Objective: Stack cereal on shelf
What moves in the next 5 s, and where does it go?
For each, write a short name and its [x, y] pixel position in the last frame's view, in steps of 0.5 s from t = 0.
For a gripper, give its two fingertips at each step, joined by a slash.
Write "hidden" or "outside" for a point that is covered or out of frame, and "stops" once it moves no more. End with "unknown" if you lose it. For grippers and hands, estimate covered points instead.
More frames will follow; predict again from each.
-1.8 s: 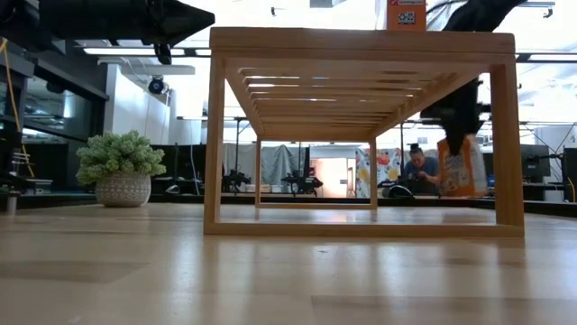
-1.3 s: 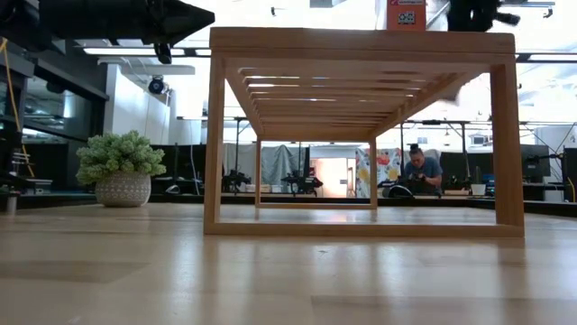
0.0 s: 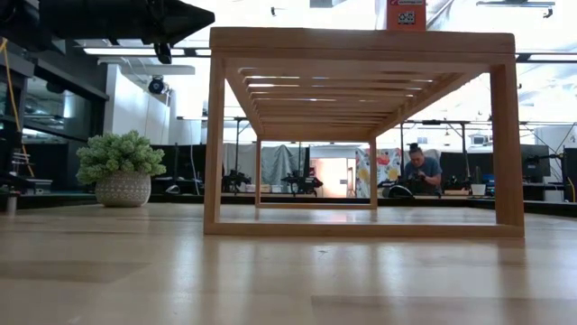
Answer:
robot's left gripper: [215, 17]/[215, 17] [215, 18]/[215, 18] [215, 18]/[215, 18] [215, 18]/[215, 18] [215, 19]/[215, 19] [215, 18]/[215, 18] [215, 19]/[215, 19] [215, 19]/[215, 19] outside outside [322, 56]/[322, 56]
robot's right gripper: outside outside outside outside outside/[343, 2] outside/[330, 5] outside/[317, 1] outside outside outside outside

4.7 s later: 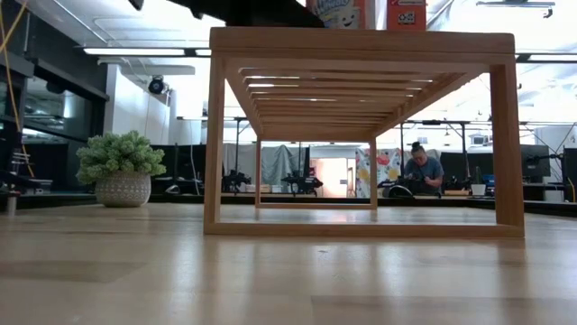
orange Mini-Wheats cereal box: [341, 9] [350, 9] [350, 9] [352, 9] [352, 9] [358, 9] stops
robot's left gripper: [318, 27]/[318, 27] [323, 61]/[323, 61] [315, 62]/[315, 62] [326, 74]/[326, 74] [328, 57]/[328, 57] [337, 46]/[337, 46] [325, 42]/[325, 42] outside outside [228, 1]/[228, 1] [229, 3]/[229, 3]
robot's right gripper: outside outside outside outside outside outside outside [438, 19]/[438, 19] outside outside outside

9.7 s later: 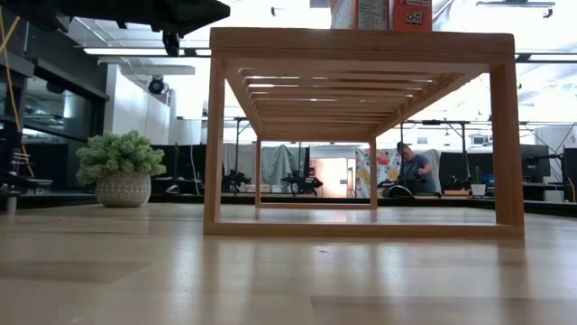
red cereal box: hidden hidden hidden hidden hidden hidden hidden hidden hidden [330, 3] [348, 18]
robot's right gripper: outside outside outside outside outside outside outside outside outside outside [340, 28]/[354, 34]

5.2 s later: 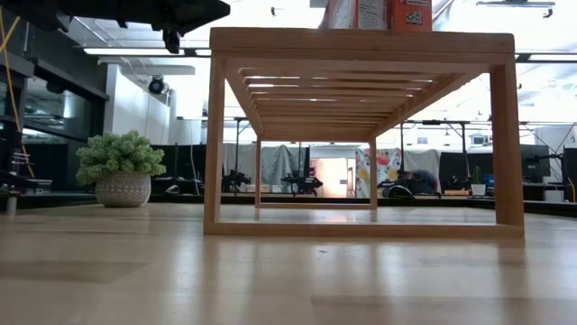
robot's left gripper: [229, 10]/[229, 10] [229, 9]/[229, 9] [229, 9]/[229, 9] [229, 9]/[229, 9] [229, 11]/[229, 11] [279, 36]/[279, 36] [312, 74]/[312, 74] [324, 85]/[324, 85] [327, 76]/[327, 76] [315, 81]/[315, 81] [322, 65]/[322, 65]
robot's right gripper: [339, 32]/[352, 38] [334, 49]/[349, 54] [334, 49]/[353, 55] [337, 41]/[355, 48] [357, 9]/[372, 17] [436, 22]/[438, 23] [460, 50]/[461, 50] [448, 41]/[448, 41] stops

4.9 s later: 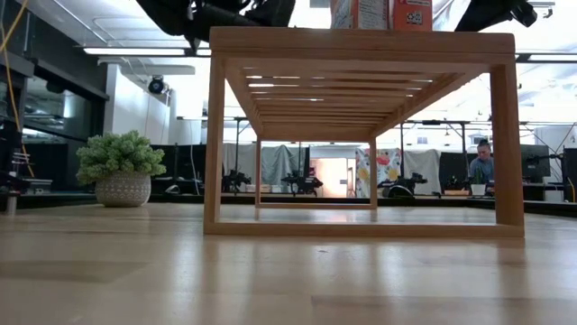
robot's left gripper: [323, 64]/[323, 63] [327, 68]/[327, 68] [327, 65]/[327, 65] [329, 54]/[329, 54] [329, 49]/[329, 49] [316, 54]/[316, 54] [247, 24]/[247, 24] [165, 35]/[165, 35] [152, 50]/[152, 50] stops
robot's right gripper: [447, 42]/[447, 42] [446, 40]/[446, 40] [446, 40]/[446, 40] [443, 38]/[443, 38] [437, 32]/[437, 32] [433, 27]/[433, 27] [434, 28]/[434, 28] [434, 28]/[434, 28] [450, 57]/[450, 57] [447, 47]/[447, 47] [452, 78]/[452, 78]

